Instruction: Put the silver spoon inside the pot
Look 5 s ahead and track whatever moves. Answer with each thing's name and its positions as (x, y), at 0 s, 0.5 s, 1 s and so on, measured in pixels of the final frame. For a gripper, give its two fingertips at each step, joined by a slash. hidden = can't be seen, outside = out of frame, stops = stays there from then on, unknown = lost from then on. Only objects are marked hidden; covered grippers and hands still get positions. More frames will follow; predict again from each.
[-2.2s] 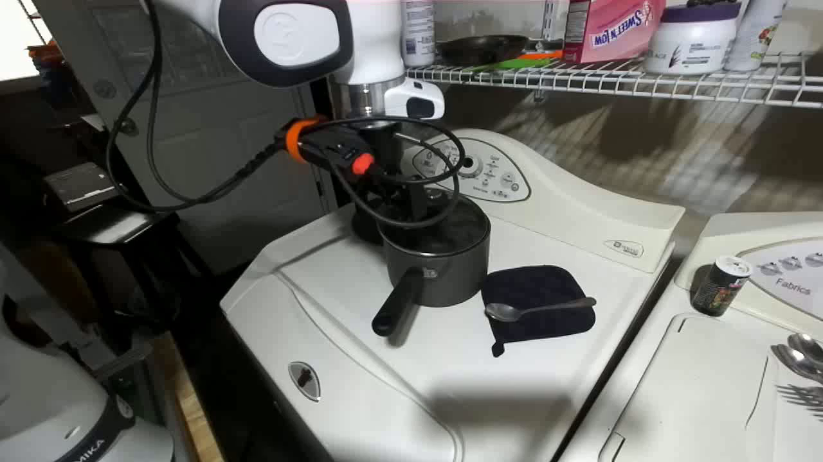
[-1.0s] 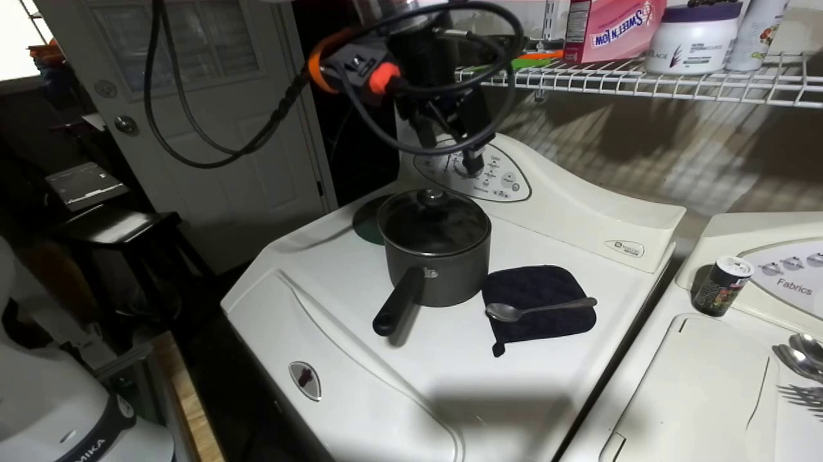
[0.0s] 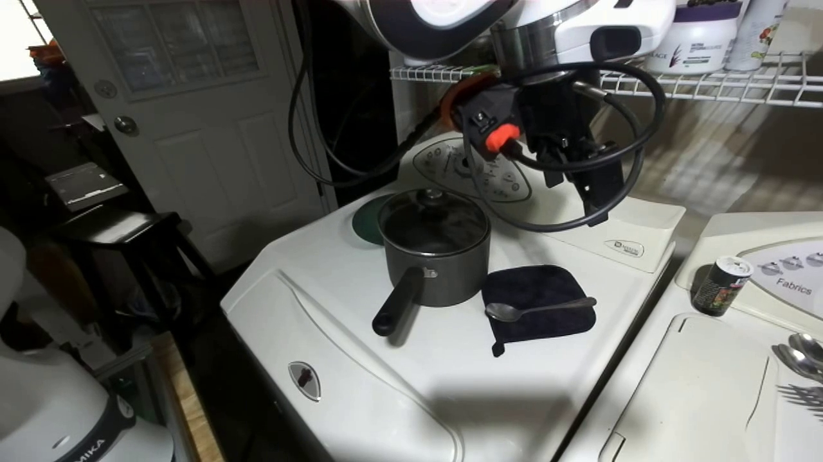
gripper: (597, 222)/(558, 187) (583, 238)/(547, 202) (576, 272)/(542, 234) (594, 289)/(558, 254) (604, 298)/(565, 265) (601, 311)/(564, 281) (590, 321)/(562, 298) (571, 313)/(562, 305) (575, 316)/(557, 300) (573, 312)/(562, 303) (572, 309)/(566, 304)

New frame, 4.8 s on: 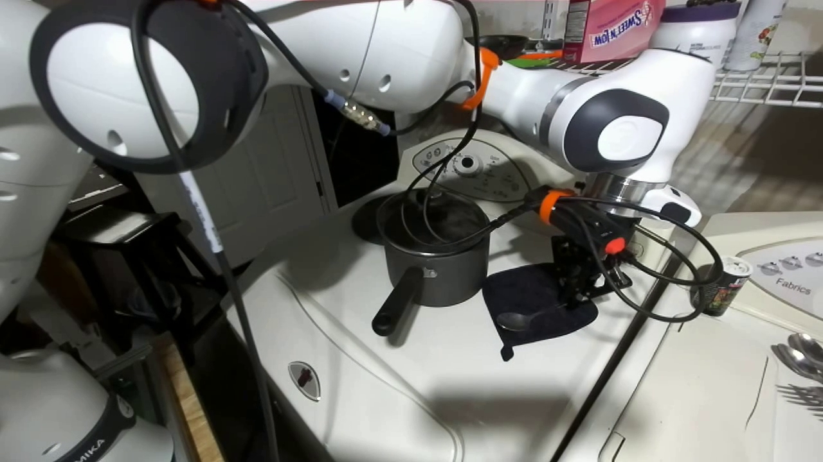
silver spoon: (544, 311) (544, 309) (551, 291) (544, 262) (532, 230) (513, 209) (503, 196) (504, 188) (504, 181) (506, 181) (511, 182)
gripper: (571, 309)/(566, 304) (572, 308)/(566, 303) (589, 286)/(582, 281) (593, 257)/(587, 251) (581, 216)/(575, 211) (541, 193)/(537, 189) (531, 165)/(527, 161) (531, 149)/(528, 145) (525, 150)/(523, 147) (527, 153)/(525, 150) (531, 156)/(530, 152)

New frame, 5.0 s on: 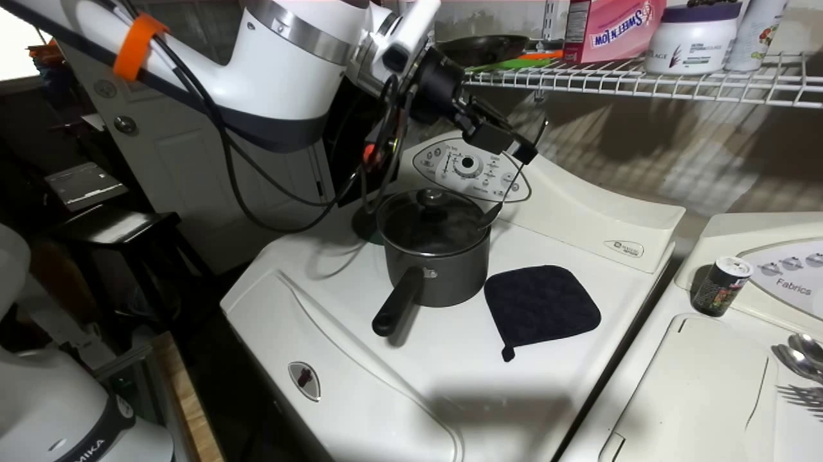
gripper: (531, 156)/(530, 152) (532, 163)/(531, 160) (529, 167)/(529, 163) (528, 168)/(528, 164) (532, 170)/(532, 166) (531, 174)/(531, 170) (530, 172)/(530, 169) stops

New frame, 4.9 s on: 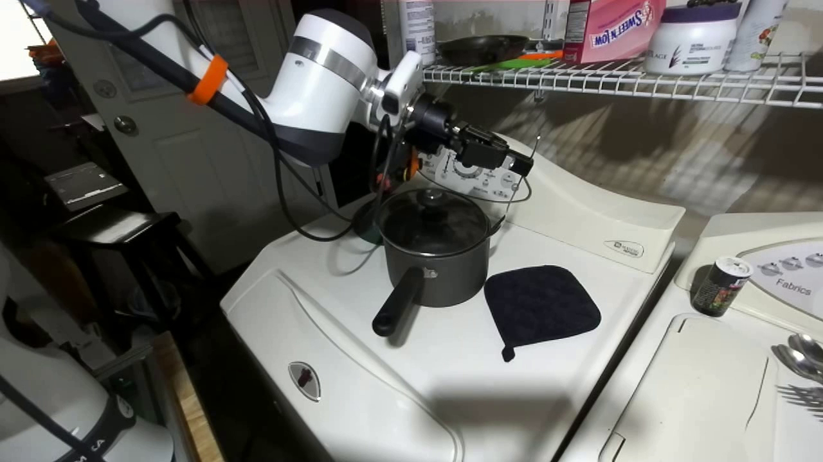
silver spoon: (514, 194) (513, 193) (512, 193) (509, 193) (504, 193) (502, 194) (502, 197) (503, 201) (505, 203) (503, 207) (501, 211)
gripper: (529, 167)/(529, 164) (527, 166)/(527, 163) (527, 166)/(527, 164) (524, 166)/(524, 164) (514, 165)/(514, 163) (514, 164)/(514, 162) (513, 167)/(514, 165) (518, 172)/(518, 170) (523, 174)/(523, 171) (521, 181)/(522, 179) (520, 190)/(520, 188)

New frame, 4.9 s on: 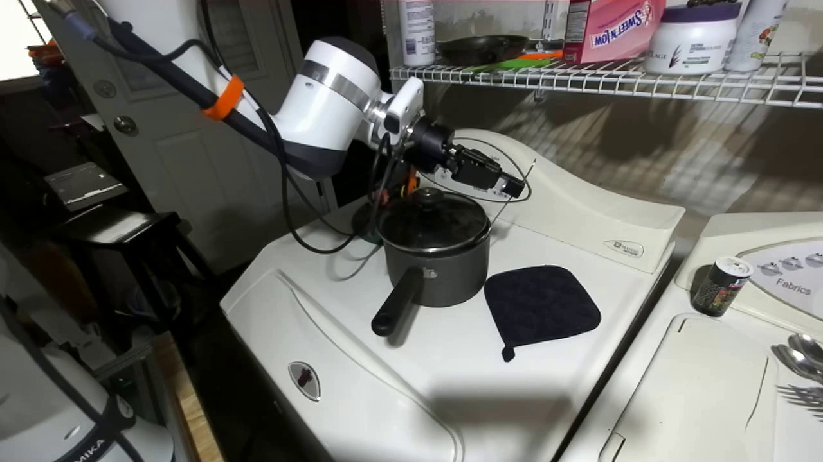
silver spoon: (502, 210) (499, 216) (496, 221) (493, 225) (492, 227) (492, 229) (492, 231) (492, 231) (489, 232) (487, 232) (480, 238)
gripper: (520, 189)/(520, 187) (519, 196)/(519, 194) (515, 202)/(515, 200) (514, 207)/(514, 205) (514, 211)/(514, 209) (516, 214)/(516, 212) (517, 217)/(517, 216) (516, 219)/(516, 217) (513, 218)/(513, 216) stops

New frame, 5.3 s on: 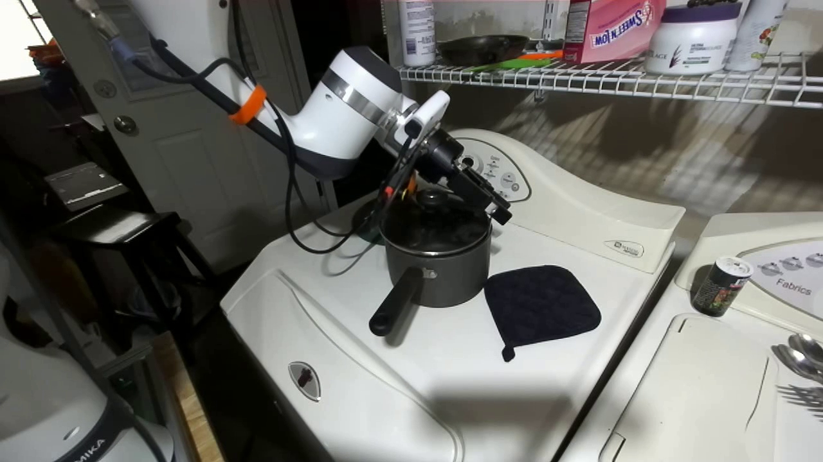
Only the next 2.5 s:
gripper: (507, 218)/(506, 208) (507, 202)/(504, 190) (499, 185)/(496, 172) (484, 165)/(482, 150) (471, 151)/(472, 135) (463, 128)/(466, 111)

